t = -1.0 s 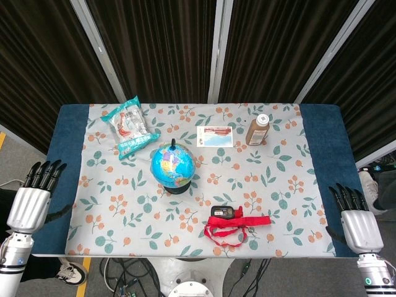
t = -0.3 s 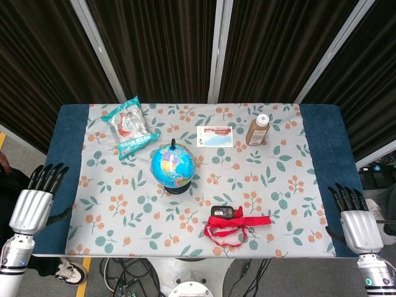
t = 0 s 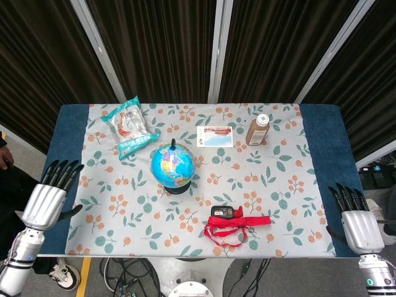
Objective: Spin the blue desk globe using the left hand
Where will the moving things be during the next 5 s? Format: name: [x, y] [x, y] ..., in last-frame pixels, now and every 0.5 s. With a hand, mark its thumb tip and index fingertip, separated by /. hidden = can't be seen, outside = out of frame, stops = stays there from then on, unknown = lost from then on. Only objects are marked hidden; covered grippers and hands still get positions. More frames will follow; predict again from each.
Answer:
left robot hand: [82, 205]/[84, 165] [122, 200]/[136, 164] [149, 203]/[172, 172] [155, 203]/[177, 172] [156, 204]/[179, 173] [144, 202]/[163, 168] [140, 196]/[157, 162] [161, 200]/[184, 170] [162, 200]/[186, 171] [156, 200]/[178, 169] [137, 193]/[154, 159]

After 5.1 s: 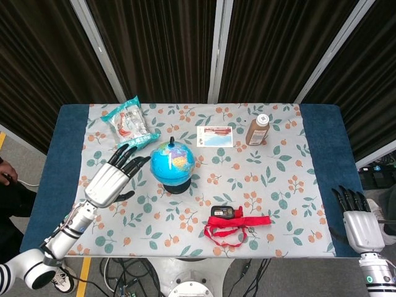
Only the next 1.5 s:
left robot hand: [134, 192]/[150, 158] [151, 195]/[170, 163] [166, 200]/[189, 171] [163, 200]/[187, 170]

